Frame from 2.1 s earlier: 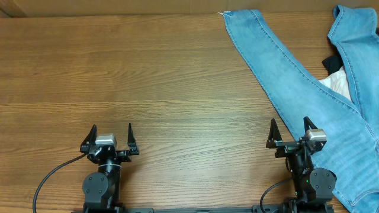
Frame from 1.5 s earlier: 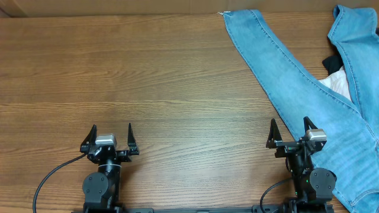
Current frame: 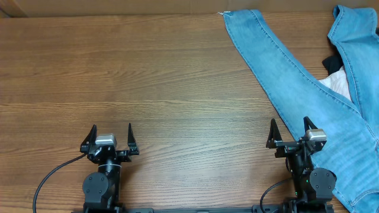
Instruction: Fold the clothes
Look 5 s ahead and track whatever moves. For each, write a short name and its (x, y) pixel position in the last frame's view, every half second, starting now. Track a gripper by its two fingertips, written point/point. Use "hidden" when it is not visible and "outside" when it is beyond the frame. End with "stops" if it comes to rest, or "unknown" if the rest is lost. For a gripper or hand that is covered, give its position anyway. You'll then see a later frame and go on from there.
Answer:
blue jeans: (327, 98) (327, 98) (327, 98) (327, 98) (327, 98) (327, 98) (327, 98) (327, 98) (327, 98) (326, 96) (306, 95)
robot's left gripper: (96, 126)/(129, 124) (96, 126)/(129, 124) (96, 125)/(129, 124) (95, 125)/(129, 124) (99, 117)/(133, 116) (110, 118)/(141, 118) (110, 118)/(141, 118) (110, 118)/(141, 118) (110, 118)/(141, 118) (110, 116)/(141, 116) (109, 110)/(141, 111)
robot's right gripper: (273, 120)/(305, 118) (273, 120)/(305, 118) (274, 120)/(303, 119) (280, 115)/(310, 118) (274, 98)/(303, 105) (277, 118)/(306, 125) (281, 126)/(305, 131) (283, 127)/(303, 131) (284, 127)/(297, 130) (291, 128)/(292, 128) (231, 73)/(231, 73)

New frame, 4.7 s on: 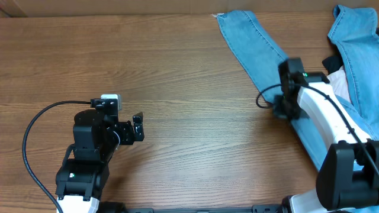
blue jeans: (324, 96) (296, 95) (280, 95) (280, 95) (280, 95) (279, 94) (274, 89) (261, 92) (248, 96) (230, 96) (192, 83)
robot's left gripper: (109, 114)/(141, 114) (109, 110)/(140, 110) (110, 112)/(141, 112) (113, 113)/(144, 113) (114, 114)/(144, 113) (114, 115)/(144, 114) (113, 114)/(143, 113) (113, 116)/(143, 115) (130, 125)/(155, 123) (156, 125)/(156, 125) (41, 59)/(61, 46)
robot's right gripper: (288, 115)/(288, 115) (206, 78)/(222, 74) (235, 97)/(267, 97) (239, 140)/(268, 144) (220, 158)/(246, 156) (229, 159)/(240, 158) (199, 129)/(199, 129) (183, 119)/(210, 112) (234, 101)/(266, 104) stops

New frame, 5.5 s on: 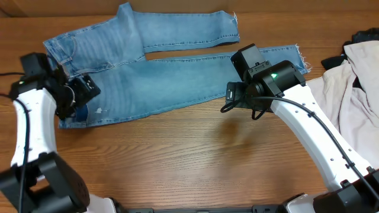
blue jeans: (153, 70) (149, 72) (140, 81) (137, 83) (136, 82) (136, 82) (142, 83) (152, 84) (159, 86) stops
robot's left gripper: (77, 108)/(99, 91) (83, 127)/(105, 112) (61, 158)/(80, 136) (56, 124)/(79, 104) (56, 126)/(80, 106) (61, 126)/(85, 106) (62, 127)/(87, 108) stops
robot's right gripper: (233, 100)/(265, 103) (232, 96)/(264, 99) (235, 67)/(266, 67) (212, 63)/(235, 58) (205, 51)/(224, 53) (212, 38)/(227, 45) (224, 37)/(224, 37) (256, 49)/(256, 49) (283, 64)/(287, 67) (287, 77)/(294, 81) (285, 50)/(298, 57)

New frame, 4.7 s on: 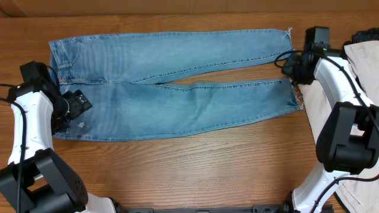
blue jeans: (160, 86) (160, 86) (160, 86) (161, 89) (163, 95) (163, 97) (160, 104) (155, 113) (154, 117) stops
robot's left gripper: (62, 126)/(87, 108) (63, 125)/(88, 107) (63, 125)/(88, 106) (63, 125)/(88, 106) (55, 123)/(81, 106) (73, 105)/(89, 96) (77, 119)/(94, 110) (59, 139)/(76, 125) (56, 135)/(76, 118) (41, 129)/(65, 106) (55, 127)/(79, 105)
robot's right gripper: (286, 68)/(296, 74) (282, 53)/(295, 60) (282, 55)/(286, 57) (283, 79)/(283, 79) (286, 100)/(286, 100) (285, 105)/(285, 105) (285, 105)/(285, 105) (285, 105)/(285, 105) (282, 109)/(288, 112) (299, 95)/(307, 100) (278, 141)/(287, 151)

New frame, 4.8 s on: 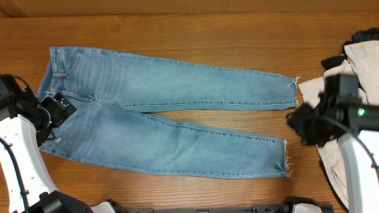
robot's left gripper: (50, 132)/(73, 109) (61, 122)/(86, 102) (61, 122)/(86, 102) (61, 122)/(86, 102) (61, 122)/(86, 102) (56, 125)/(83, 105) (52, 133)/(78, 112) (53, 162)/(71, 135) (53, 168)/(64, 144) (56, 165)/(62, 150) (59, 156)/(59, 156)
robot's right gripper: (288, 121)/(297, 129) (264, 161)/(271, 171) (263, 168)/(270, 179) (269, 169)/(276, 181) (269, 169)/(271, 172) (270, 169)/(270, 169) (289, 155)/(289, 155) (293, 157)/(293, 157) stops

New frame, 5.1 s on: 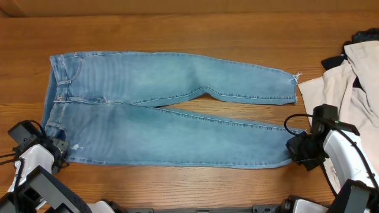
blue jeans: (159, 112) (158, 115) (159, 110) (159, 105) (159, 101) (155, 100) (156, 98) (157, 95) stops
robot's left gripper: (59, 157)/(59, 157) (50, 154)/(50, 154) (26, 155)/(27, 155) (22, 131)/(22, 131) (31, 102)/(31, 102) (38, 97)/(38, 97) (43, 91)/(43, 91) (44, 84)/(54, 71) (66, 104)/(83, 83) (81, 116)/(102, 99) (81, 116)/(103, 99)
robot's right gripper: (293, 158)/(293, 158) (296, 158)/(296, 158) (310, 137)/(310, 137) (311, 116)/(311, 116) (299, 101)/(299, 102) (294, 87)/(294, 87) (286, 79)/(286, 79) (285, 64)/(290, 68) (286, 67)/(296, 73) (284, 73)/(287, 75) (281, 75)/(282, 76)

